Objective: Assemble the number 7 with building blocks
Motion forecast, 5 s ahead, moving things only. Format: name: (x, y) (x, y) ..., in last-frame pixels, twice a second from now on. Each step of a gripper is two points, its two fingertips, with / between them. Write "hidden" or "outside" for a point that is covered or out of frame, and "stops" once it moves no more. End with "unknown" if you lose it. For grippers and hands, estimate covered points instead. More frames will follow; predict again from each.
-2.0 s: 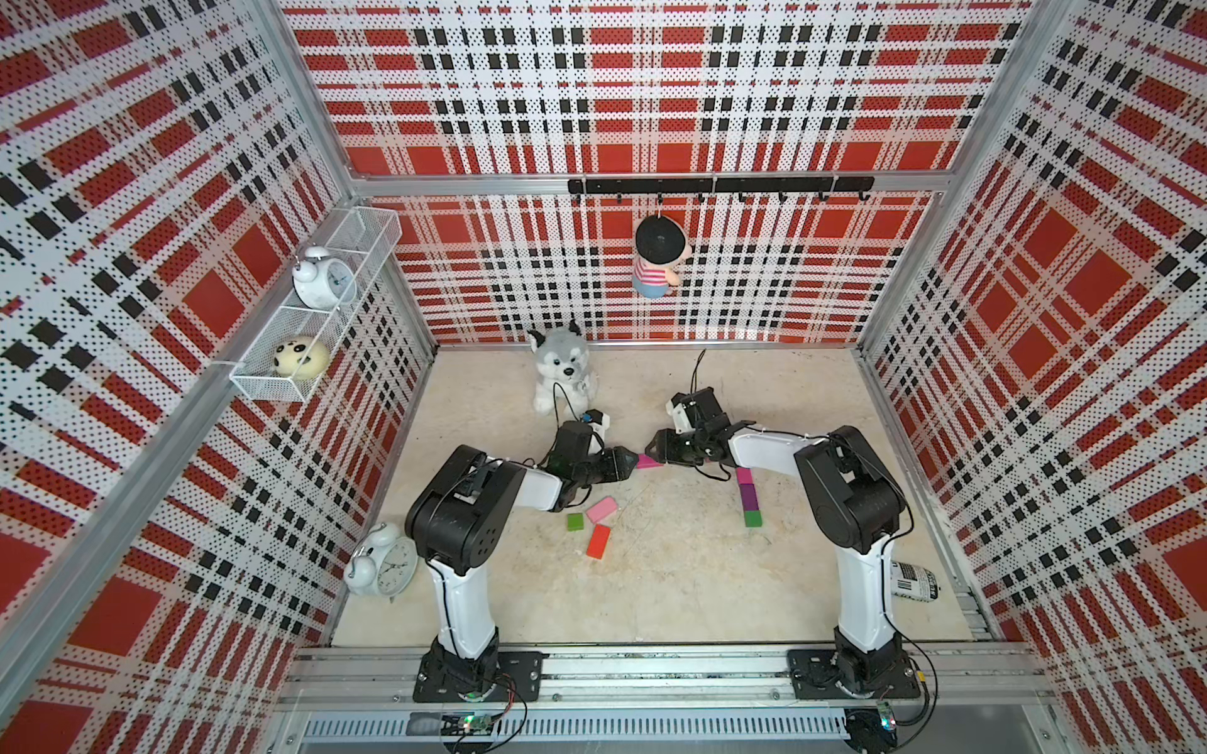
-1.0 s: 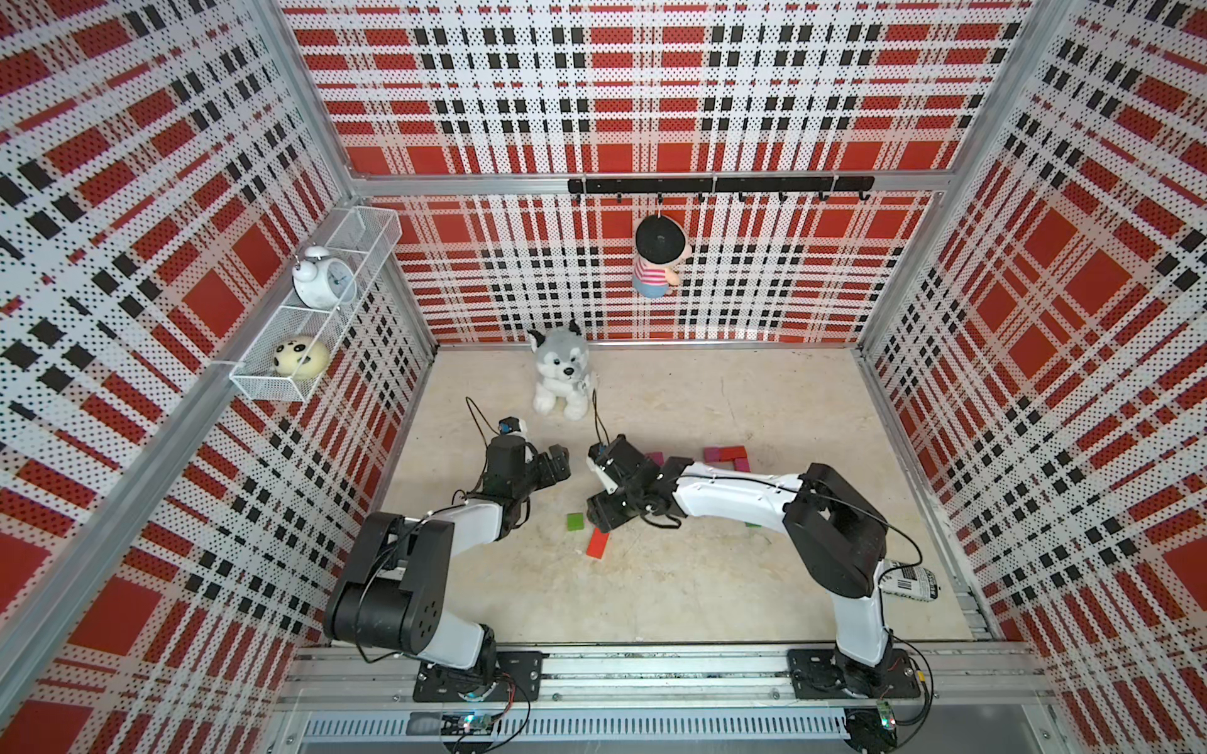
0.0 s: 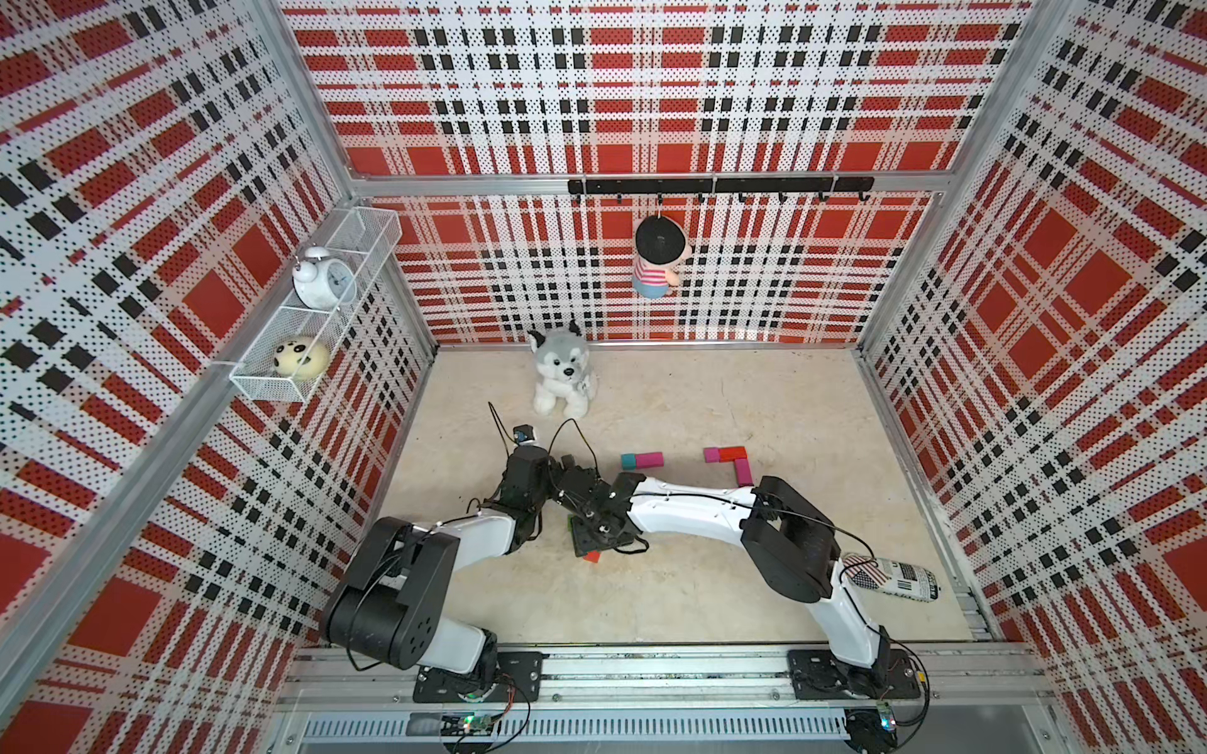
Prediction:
red rectangular block: (594, 547) (606, 550) (621, 548) (651, 519) (669, 493) (663, 482) stops
robot's left gripper: (533, 470)/(574, 461) (532, 471)/(574, 462) (524, 466)/(566, 455) (525, 466)/(567, 455) (543, 461)/(584, 452) (547, 460)/(588, 451) (547, 461)/(588, 453) (563, 453)/(602, 446) (598, 444)/(620, 442) (609, 452)/(629, 450) (615, 458)/(635, 455)
robot's right gripper: (581, 544)/(609, 537) (600, 538)/(613, 534) (612, 543)/(625, 537) (632, 519)/(646, 515) (661, 473)/(675, 471) (651, 466)/(663, 465) (651, 472)/(664, 470) (655, 472)/(677, 470) (655, 450)/(673, 449) stops

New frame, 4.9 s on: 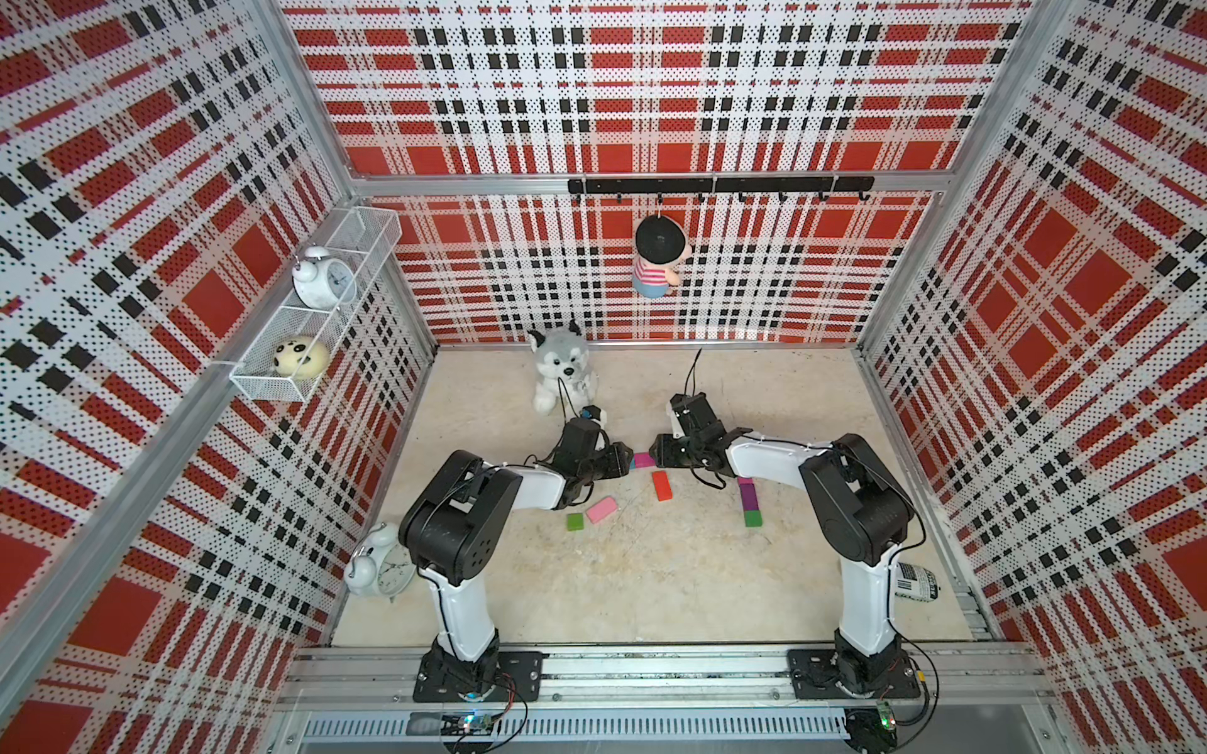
robot's left gripper: (614, 457)/(634, 454) (617, 461)/(637, 458) (618, 461)/(637, 458) (619, 461)/(638, 459) (620, 461)/(639, 459) (622, 460)/(641, 457) (621, 459)/(642, 457) (610, 456)/(646, 451) (595, 467)/(632, 462) (589, 470)/(627, 465) (586, 470)/(623, 464)
robot's right gripper: (651, 452)/(666, 453) (649, 454)/(665, 455) (651, 457)/(666, 458) (651, 457)/(666, 458) (651, 457)/(666, 458) (650, 456)/(665, 458) (648, 457)/(664, 459) (644, 462)/(664, 462) (644, 475)/(666, 473) (650, 479)/(671, 477) (654, 486)/(670, 484)

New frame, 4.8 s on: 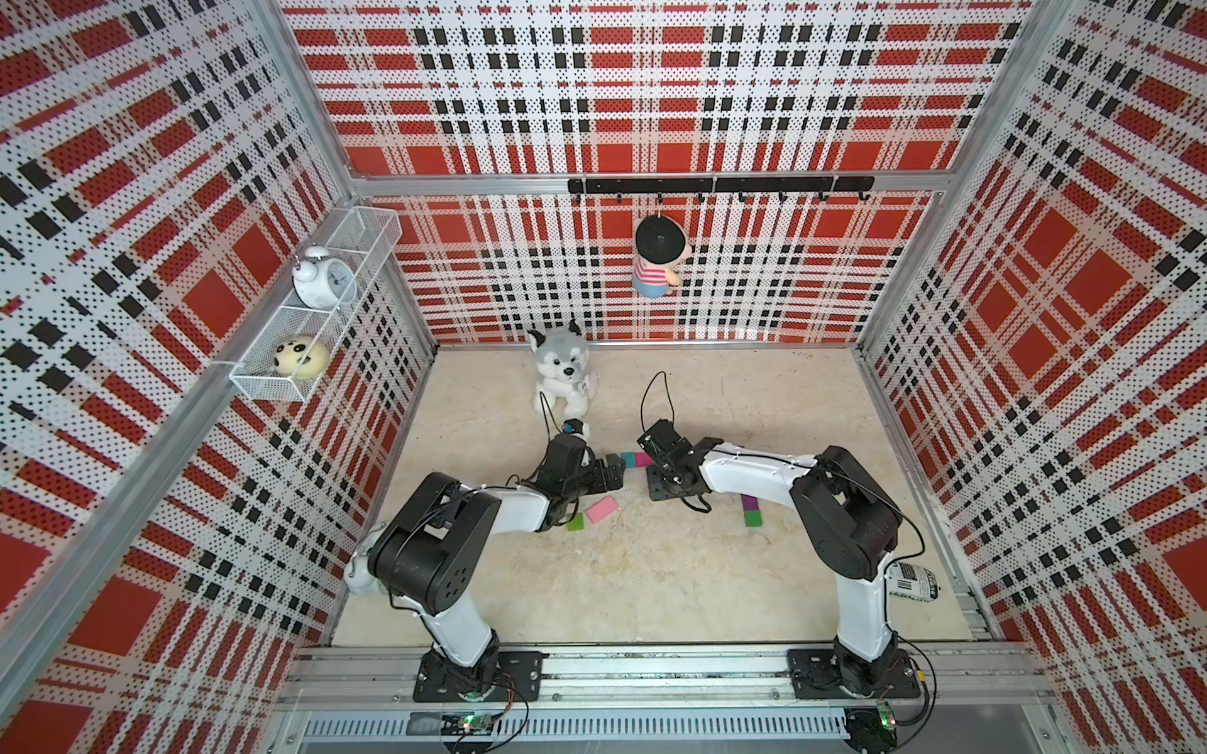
robot's left gripper: (587, 470)/(624, 464) (584, 470)/(620, 464) (585, 469)/(621, 464) (585, 469)/(621, 463) (584, 469)/(620, 463) (584, 469)/(620, 463) (584, 469)/(619, 463) (581, 470)/(616, 463) (534, 463)/(569, 449) (508, 480)/(543, 461) (509, 484)/(541, 463)
robot's right gripper: (654, 487)/(673, 484) (654, 484)/(667, 482) (651, 480)/(664, 479) (650, 478)/(664, 477) (650, 477)/(665, 477) (651, 477)/(666, 476) (650, 475)/(667, 475) (645, 477)/(669, 476) (624, 496)/(653, 469) (607, 507)/(616, 472) (602, 521)/(603, 486)

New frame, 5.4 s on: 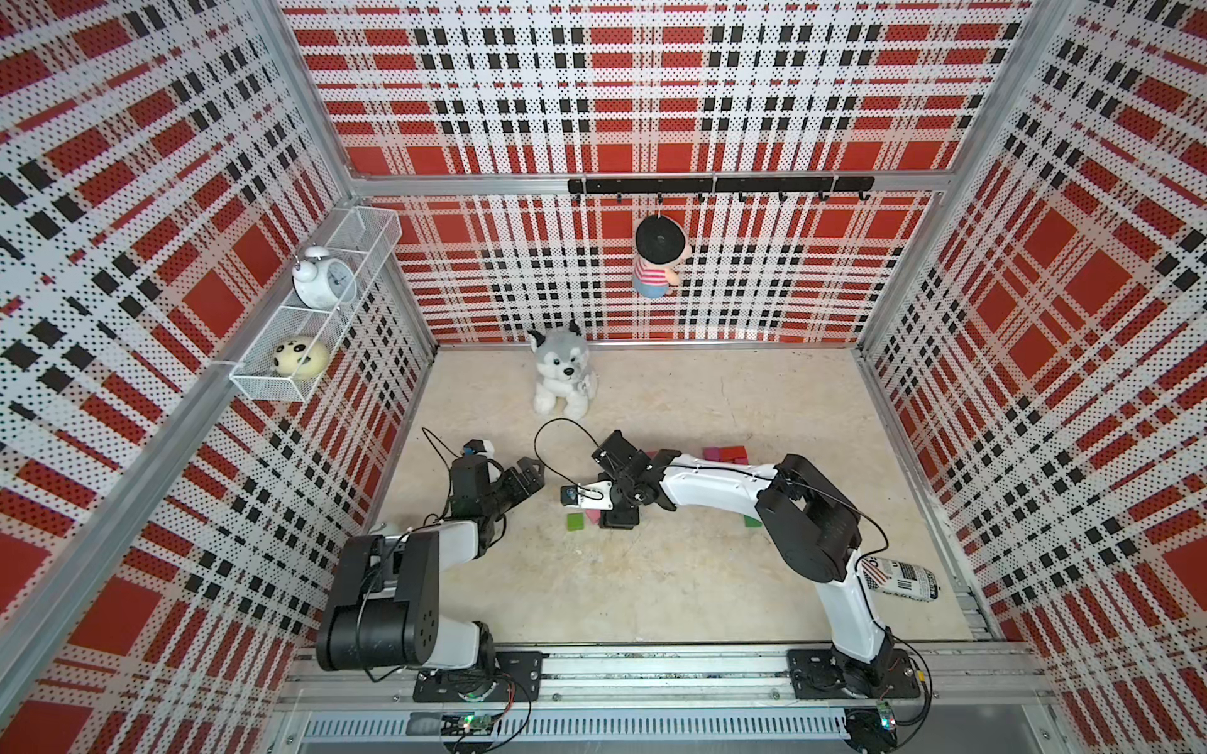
robot's left gripper: (511, 486)/(542, 465) (510, 487)/(540, 466) (509, 487)/(541, 466) (533, 480)/(568, 465) (549, 478)/(585, 467) stops
robot's right gripper: (601, 526)/(599, 497) (600, 516)/(599, 500) (603, 512)/(605, 499) (625, 509)/(635, 500) (656, 507)/(669, 505) stops

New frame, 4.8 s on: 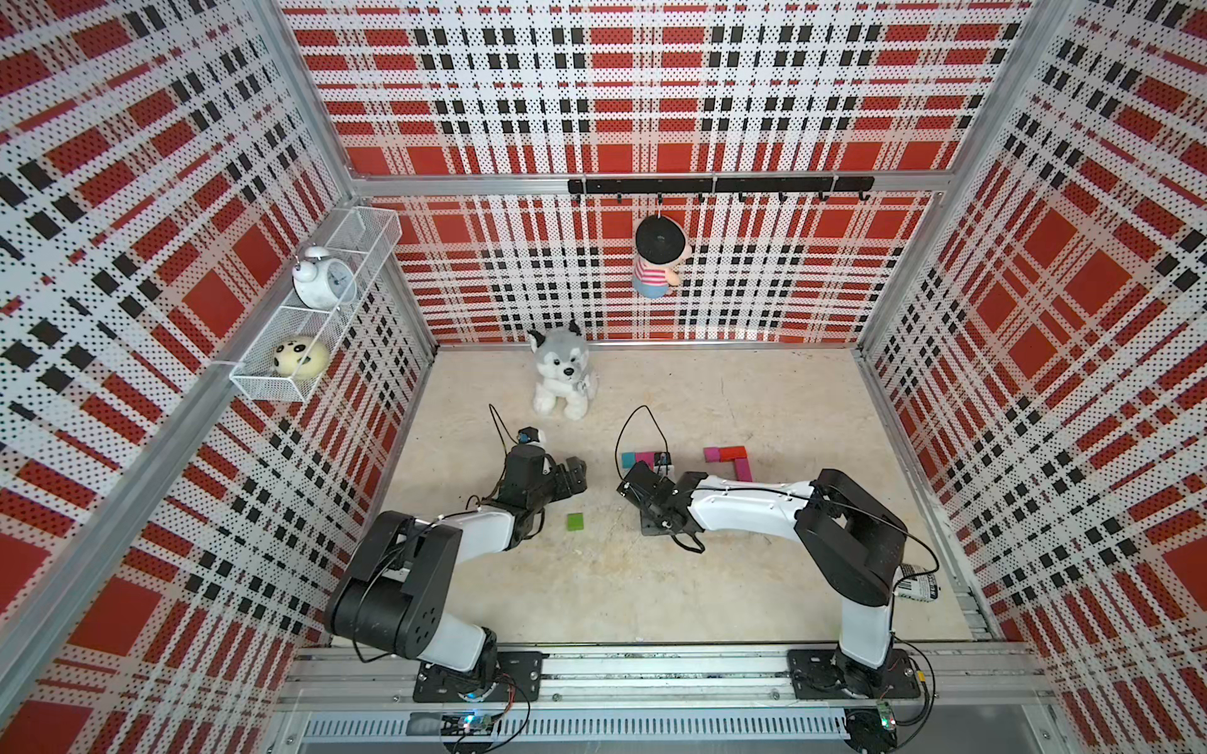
robot's left gripper: (547, 477)/(585, 466) (550, 477)/(588, 467) (550, 477)/(588, 467) (550, 477)/(588, 467) (550, 477)/(588, 467) (549, 477)/(587, 467) (546, 476)/(584, 466) (510, 476)/(546, 458) (499, 486)/(533, 464) stops
robot's right gripper: (657, 516)/(671, 515) (659, 509)/(673, 508) (659, 506)/(673, 506) (658, 506)/(671, 506) (656, 507)/(670, 506) (654, 507)/(670, 506) (652, 500)/(673, 499) (610, 505)/(643, 481) (580, 535)/(590, 502) (574, 542)/(579, 510) (569, 536)/(572, 511)

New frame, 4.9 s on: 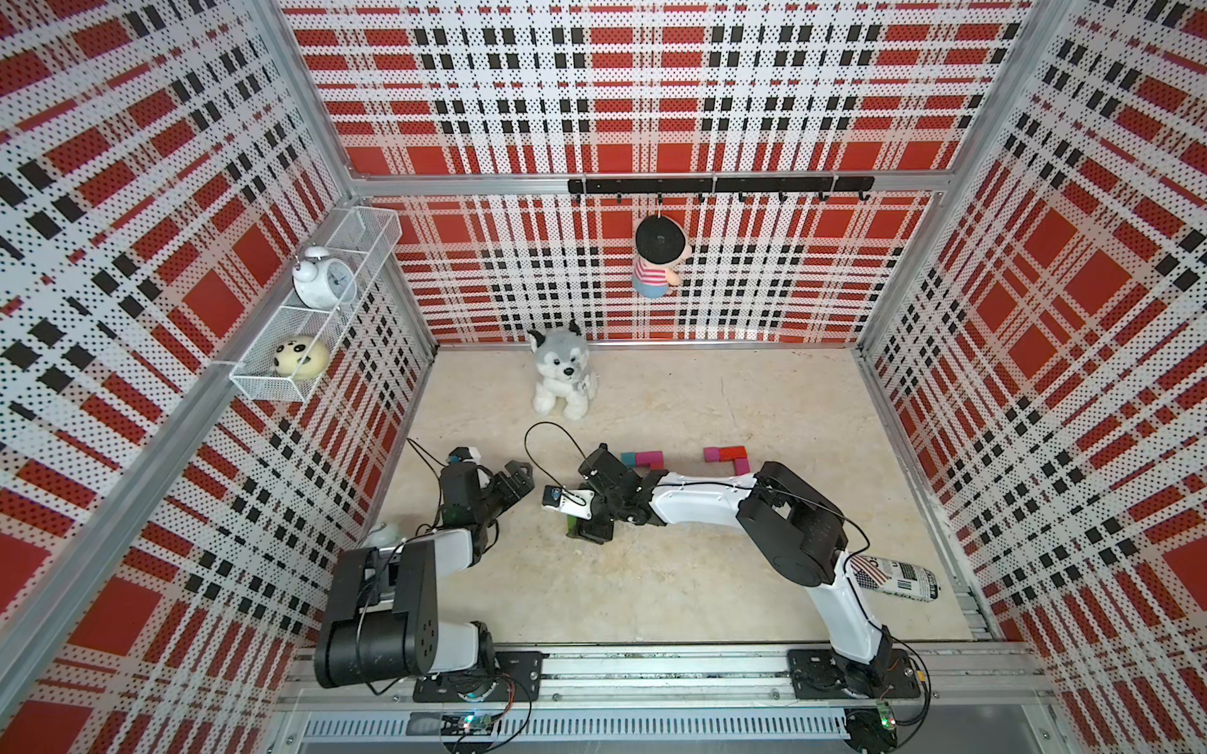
robot's left gripper: (499, 491)/(529, 467) (498, 491)/(528, 468) (503, 490)/(534, 467) (543, 484)/(578, 469) stops
robot's right gripper: (569, 537)/(573, 509) (571, 533)/(572, 517) (583, 527)/(588, 514) (634, 514)/(647, 508) (662, 536)/(676, 535) stops

